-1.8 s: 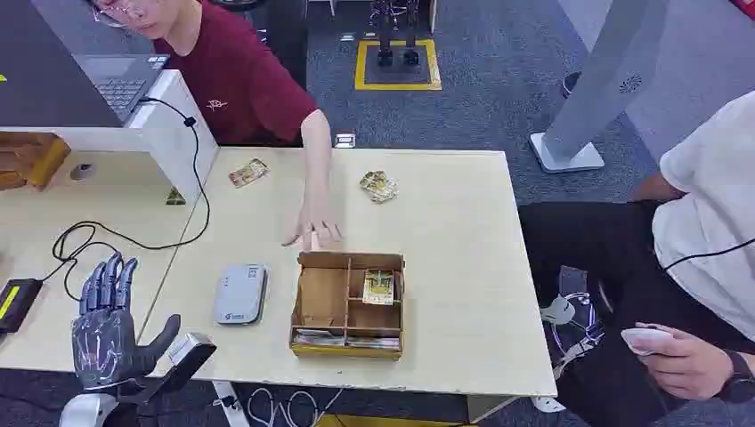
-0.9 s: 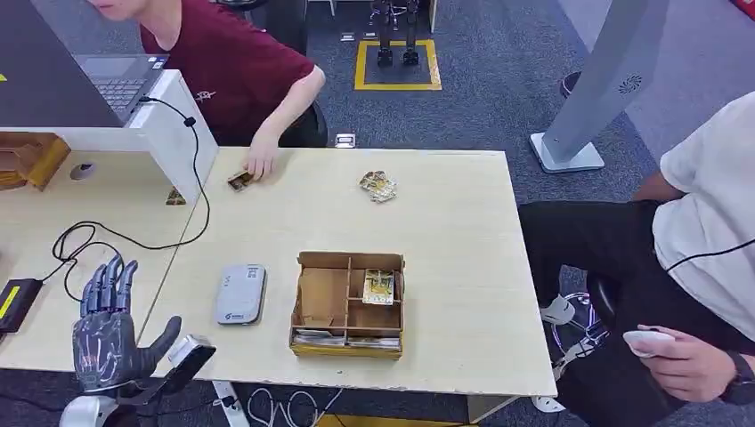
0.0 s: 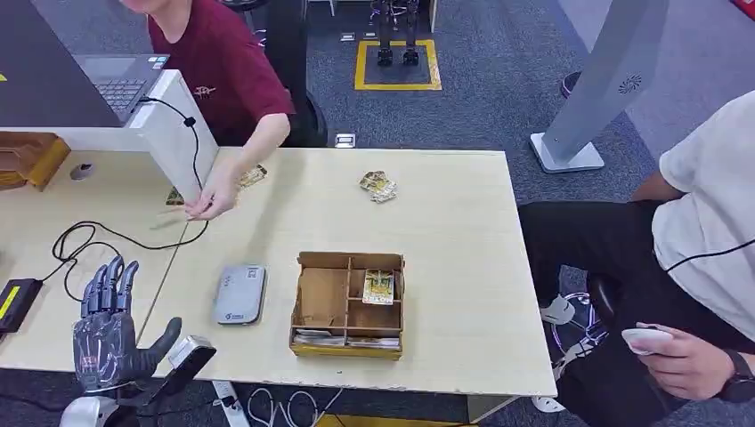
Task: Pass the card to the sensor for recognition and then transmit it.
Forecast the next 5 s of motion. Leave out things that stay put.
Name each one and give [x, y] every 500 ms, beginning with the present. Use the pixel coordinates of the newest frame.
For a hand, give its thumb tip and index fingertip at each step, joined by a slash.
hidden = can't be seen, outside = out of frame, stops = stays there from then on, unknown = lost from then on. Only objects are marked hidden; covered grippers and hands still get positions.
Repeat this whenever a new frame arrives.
yellow printed card: [172, 217] [173, 314] [160, 304] [164, 302] [196, 307] [216, 292] [234, 275] [233, 281] [232, 286] [225, 289] [217, 289]
white handheld controller: [651, 343] [654, 344] [656, 345] [665, 341] [646, 316] [611, 306] [577, 300] [573, 310] [568, 320] stops
left robot hand: [177, 320]/[134, 263] [175, 333]/[136, 264] [164, 315]/[155, 286] [160, 306]/[160, 295] [186, 310]/[181, 299] [205, 294]/[198, 284] [221, 276]/[212, 267] [221, 282]/[212, 273] [222, 288]/[212, 279] [215, 291]/[206, 281] [206, 291]/[198, 280]
right hand of person in maroon shirt: [189, 209]/[190, 217] [188, 296]/[181, 289] [184, 290]/[188, 290] [190, 270]/[195, 282] [225, 182]/[224, 203] [231, 170]/[231, 190] stops
hand of person in white shirt: [637, 324]/[630, 343] [638, 327]/[634, 346] [641, 328]/[640, 349] [656, 320]/[641, 344] [643, 300]/[618, 320] [609, 291]/[586, 311] [574, 285]/[554, 306] [570, 296]/[551, 318] [565, 307]/[548, 330] [561, 312]/[546, 336] [559, 311]/[545, 334]

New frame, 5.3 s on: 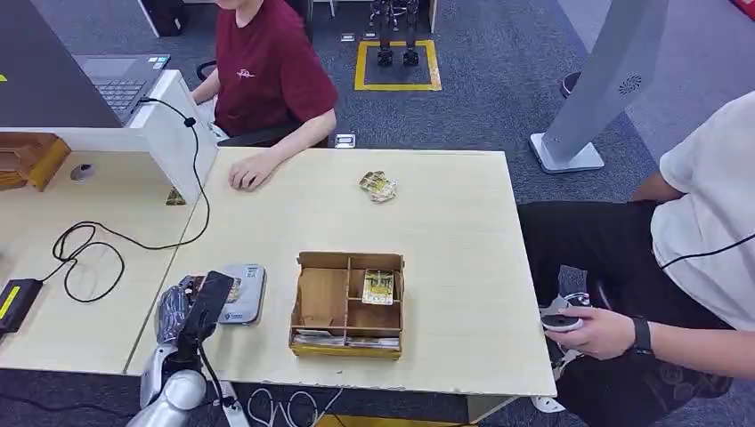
yellow printed card: [217, 289] [218, 286] [214, 257] [175, 219] [170, 214] [180, 204] [206, 177] [220, 157] [216, 146] stops
white handheld controller: [565, 323] [589, 306] [612, 292] [586, 282] [583, 284] [616, 277] [686, 260] [700, 256] [654, 268] [630, 264] [624, 248]
left robot hand: [206, 290]/[197, 280] [208, 289]/[201, 279] [206, 264]/[191, 255] [167, 228]/[150, 218] [163, 220]/[144, 211] [178, 227]/[146, 205] [217, 259]/[172, 205] [257, 322]/[225, 246] [269, 365]/[257, 298] [271, 376]/[276, 320] [287, 377]/[298, 323]
right hand of person in maroon shirt: [231, 171]/[231, 186] [227, 167]/[227, 181] [229, 172]/[225, 187] [226, 169]/[224, 183] [210, 176]/[210, 191] [197, 190]/[195, 205] [213, 173]/[208, 183] [220, 156]/[210, 169] [223, 148]/[213, 161] [224, 145]/[222, 157] [223, 145]/[221, 155]
hand of person in white shirt: [559, 310]/[545, 334] [589, 292]/[566, 311] [608, 272]/[587, 295] [576, 263]/[563, 285] [573, 269]/[560, 290] [615, 264]/[591, 279] [681, 245]/[656, 258] [677, 243]/[675, 264] [635, 260]/[637, 280] [614, 256]/[616, 275] [609, 239]/[610, 258]

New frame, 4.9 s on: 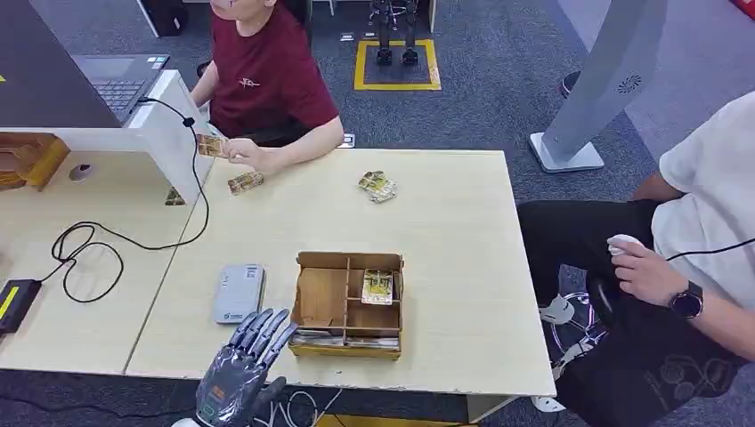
yellow printed card: [214, 146] [229, 164] [241, 178] stops
yellow printed card: [321, 336] [321, 336] [321, 336] [321, 336] [321, 337] [318, 331] [307, 297] [279, 244] [254, 202] [249, 201] [247, 189]
white handheld controller: [626, 250] [616, 242] [606, 243] [603, 247] [606, 244] [630, 225] [670, 195] [627, 209] [594, 225] [607, 273] [644, 370]
left robot hand: [283, 380]/[295, 327] [303, 363]/[308, 309] [313, 354]/[316, 298] [315, 356]/[319, 300] [312, 343]/[318, 328] [310, 333]/[312, 322] [304, 296]/[308, 285] [275, 246]/[277, 235] [250, 207]/[251, 195] [243, 213]/[239, 189] [200, 234]/[167, 174]
right hand of person in maroon shirt: [224, 144]/[222, 155] [219, 149]/[218, 158] [217, 171]/[226, 190] [220, 183]/[228, 202] [223, 185]/[229, 203] [225, 185]/[229, 204] [227, 188]/[233, 204] [242, 187]/[247, 203] [254, 188]/[257, 205] [254, 197]/[251, 208] [246, 181]/[246, 192]
left hand of person in maroon shirt: outside outside [157, 66]/[149, 60] outside outside outside [172, 79]/[165, 73] [172, 72]/[165, 67] stops
hand of person in white shirt: [611, 241]/[612, 259] [599, 232]/[602, 250] [590, 235]/[593, 251] [589, 242]/[590, 254] [592, 239]/[593, 252] [615, 221]/[614, 235] [651, 190]/[647, 206] [609, 207]/[609, 222] [575, 223]/[579, 239] [587, 262]/[593, 286] [625, 348]/[632, 380]

